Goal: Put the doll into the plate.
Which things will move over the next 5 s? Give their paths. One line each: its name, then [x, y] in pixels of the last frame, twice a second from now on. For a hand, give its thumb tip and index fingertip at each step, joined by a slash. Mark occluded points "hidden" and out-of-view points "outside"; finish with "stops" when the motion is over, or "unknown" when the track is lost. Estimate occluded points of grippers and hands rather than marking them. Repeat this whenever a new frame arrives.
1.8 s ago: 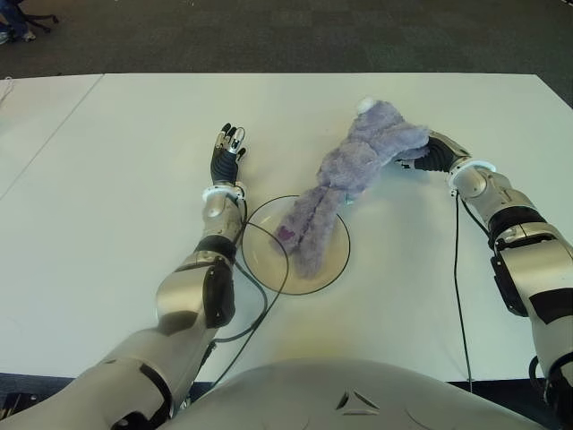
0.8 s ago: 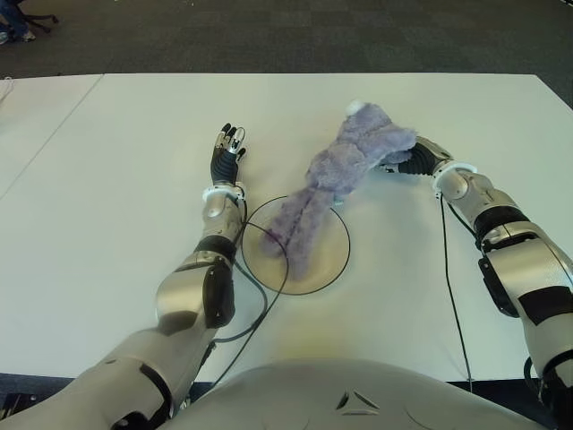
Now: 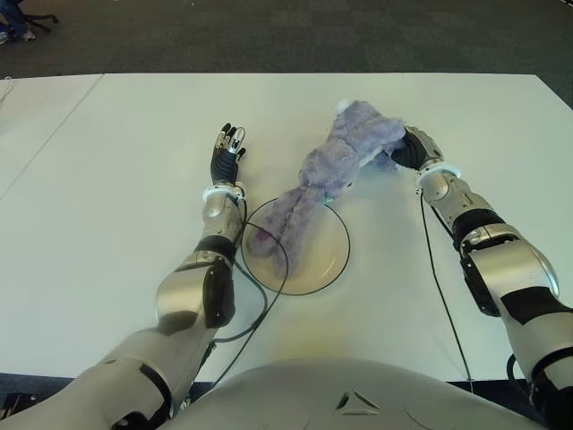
purple plush bunny: [334, 168] [340, 163] [352, 144] [361, 114] [368, 82] [371, 82] [370, 80] [362, 78] [326, 69] [290, 84] [256, 105]
right robot hand: [381, 150]/[387, 131] [388, 148]/[392, 128] [403, 127]/[408, 107] [419, 94]/[427, 72] [432, 60]/[443, 35] [432, 58]/[444, 31] [431, 54]/[442, 27] [421, 51]/[433, 22] [396, 32]/[408, 6] [366, 57]/[379, 29] [334, 94]/[350, 63]

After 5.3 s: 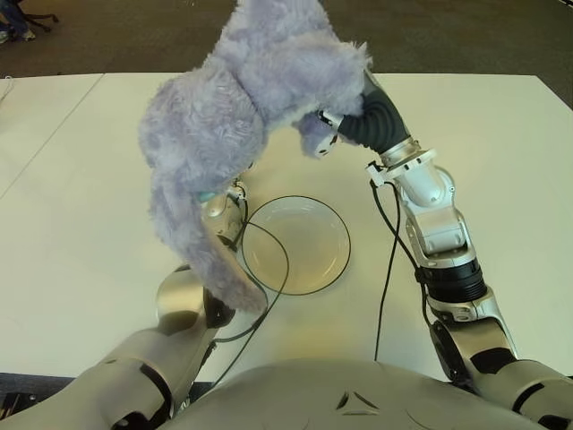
purple plush bunny: [238, 116] [252, 154] [268, 184] [278, 193] [280, 192] [285, 186] [287, 189] [286, 200] stops
right robot hand: [318, 114]/[334, 81] [325, 166]/[335, 141] [337, 198]/[343, 177] [346, 207]/[350, 187] [347, 206]/[350, 186] [349, 195]/[353, 175] [355, 204]/[362, 180] [361, 228]/[369, 196] [363, 231]/[372, 198] [363, 234]/[369, 201] [361, 235]/[365, 200]

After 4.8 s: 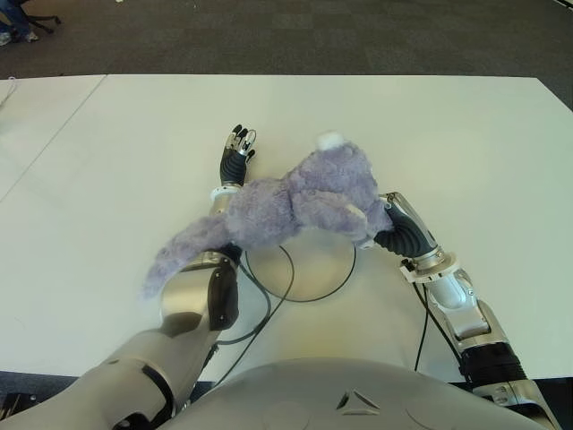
purple plush bunny: [286, 204] [285, 203] [284, 202] [285, 201] [286, 199] [288, 198] [288, 197] [289, 192] stops
right robot hand: [363, 236]/[367, 202] [359, 232]/[362, 197] [355, 228]/[356, 191] [353, 221]/[354, 184] [353, 212]/[357, 176] [353, 203]/[360, 168] [358, 204]/[366, 162] [363, 201]/[370, 169] [365, 205]/[372, 172] stops

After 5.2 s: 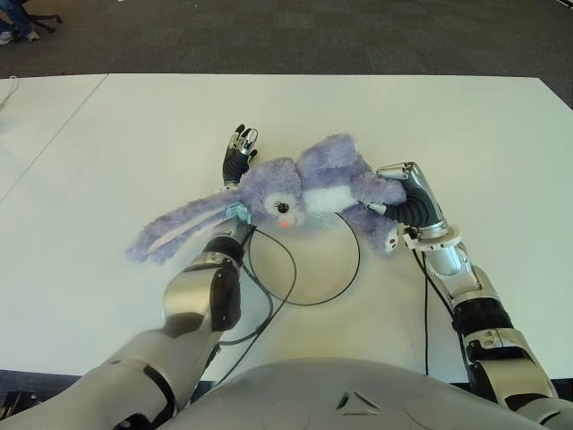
purple plush bunny: [292, 191] [293, 185] [295, 182] [286, 199] [268, 219] [260, 224] [254, 220] stops
right robot hand: [367, 205]/[376, 173] [368, 197]/[379, 162] [370, 194]/[381, 155] [364, 221]/[367, 176] [347, 256]/[340, 213] [338, 273]/[331, 232] [325, 274]/[327, 231] [328, 288]/[322, 234] [333, 288]/[319, 237] [332, 283]/[321, 232] [338, 272]/[326, 225]

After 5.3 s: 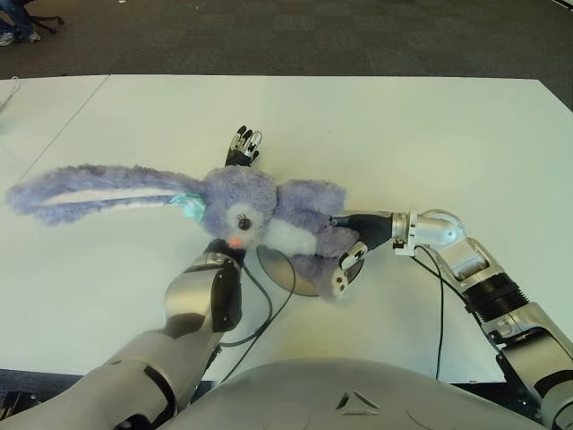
purple plush bunny: [255, 216] [278, 222] [281, 216] [282, 216] [281, 215] [281, 214] stops
black-rimmed beige plate: [311, 246] [321, 231] stops
right robot hand: [341, 265]/[329, 220] [373, 230]/[357, 185] [381, 220]/[356, 164] [381, 218]/[354, 161] [381, 217]/[352, 159] [383, 217]/[351, 159] [389, 204]/[353, 148] [397, 171]/[358, 119] [432, 125]/[377, 90] [476, 95]/[409, 72] [489, 88]/[423, 72]

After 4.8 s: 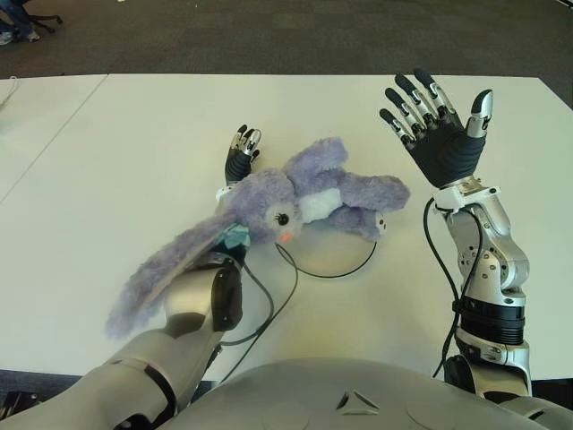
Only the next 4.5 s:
right robot hand: [488, 90]/[416, 71] [490, 85]/[434, 74] [492, 79]/[451, 77] [480, 104]/[457, 110] [436, 130]/[444, 129] [393, 144]/[426, 129] [371, 150]/[407, 131] [358, 153]/[397, 128] [350, 160]/[385, 129] [347, 162]/[381, 132]

